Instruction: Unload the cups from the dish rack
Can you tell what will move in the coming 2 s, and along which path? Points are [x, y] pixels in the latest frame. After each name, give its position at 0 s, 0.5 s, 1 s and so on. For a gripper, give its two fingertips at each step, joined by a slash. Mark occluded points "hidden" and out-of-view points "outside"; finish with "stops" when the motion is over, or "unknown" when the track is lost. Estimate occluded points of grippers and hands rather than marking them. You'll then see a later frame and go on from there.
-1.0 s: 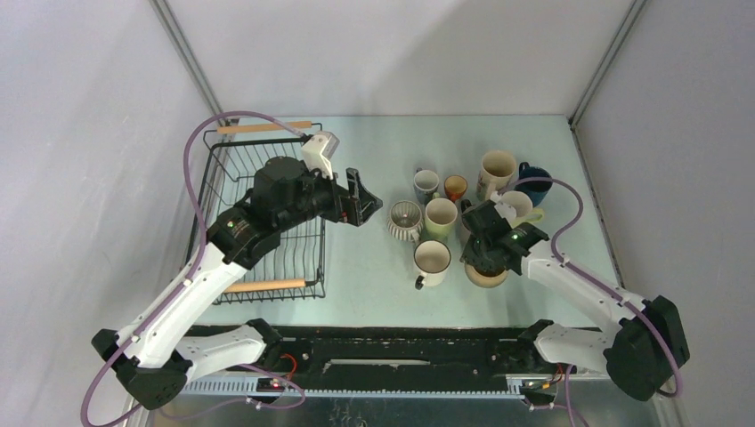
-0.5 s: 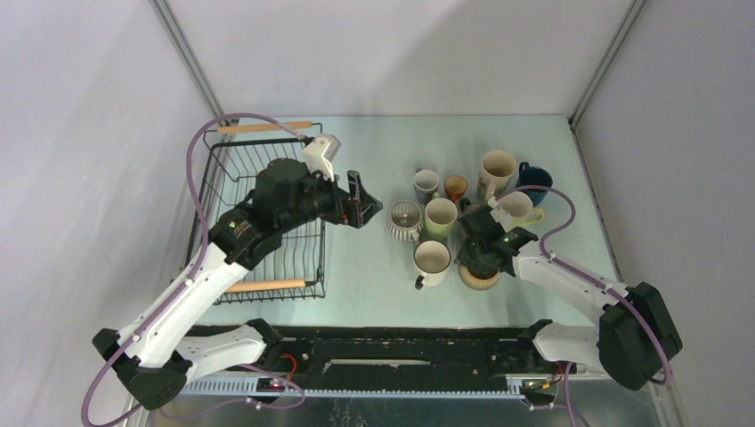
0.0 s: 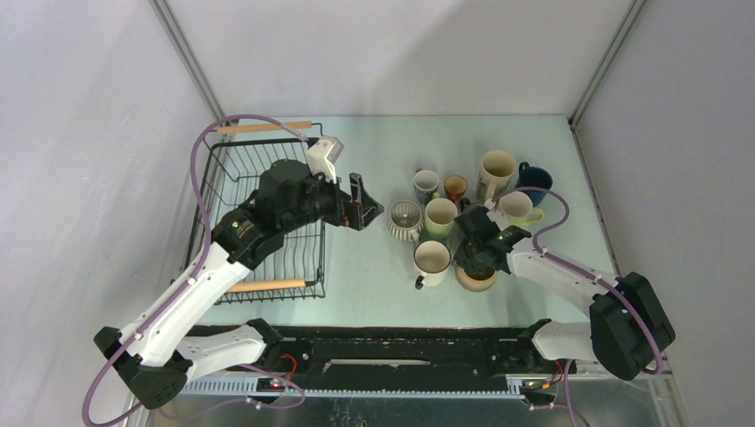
robot's left gripper: [352, 198]/[382, 207] [353, 198]/[383, 208] [353, 199]/[384, 208] [342, 201]/[374, 207] [318, 197]/[354, 200]
robot's right gripper: [456, 263]/[458, 264] [453, 260]/[461, 264] [457, 255]/[471, 262] [447, 220]/[476, 232] [428, 212]/[456, 214]

